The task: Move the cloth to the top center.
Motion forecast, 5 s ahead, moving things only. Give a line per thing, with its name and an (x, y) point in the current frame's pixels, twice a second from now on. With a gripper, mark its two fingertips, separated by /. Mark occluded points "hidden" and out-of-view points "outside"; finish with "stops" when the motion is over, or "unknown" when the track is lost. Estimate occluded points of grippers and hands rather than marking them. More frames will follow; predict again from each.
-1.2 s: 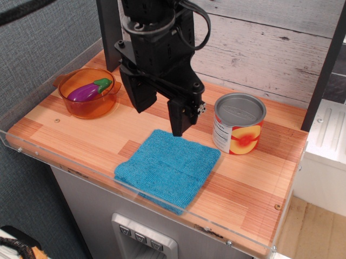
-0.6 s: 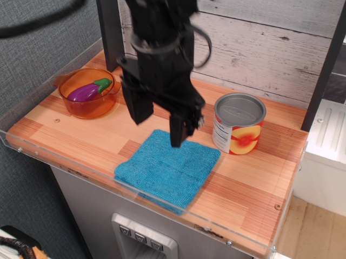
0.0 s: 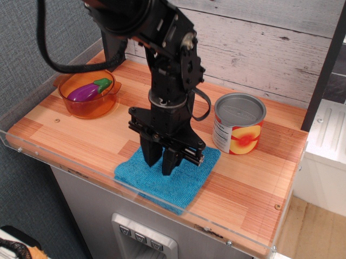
blue cloth: (168, 169) (169, 164) (166, 145) (160, 124) (157, 105) (160, 98) (163, 97) (166, 95) (172, 99) stops
black robot gripper: (151, 166)/(165, 174) (158, 171)/(163, 173) (156, 151)/(161, 153) (151, 129)/(156, 131) (148, 111)/(153, 113) (148, 103)/(156, 106) (145, 99)/(160, 104) (142, 95)/(163, 102) (143, 85)/(172, 95) (138, 73)/(169, 83) (154, 71)/(189, 83)

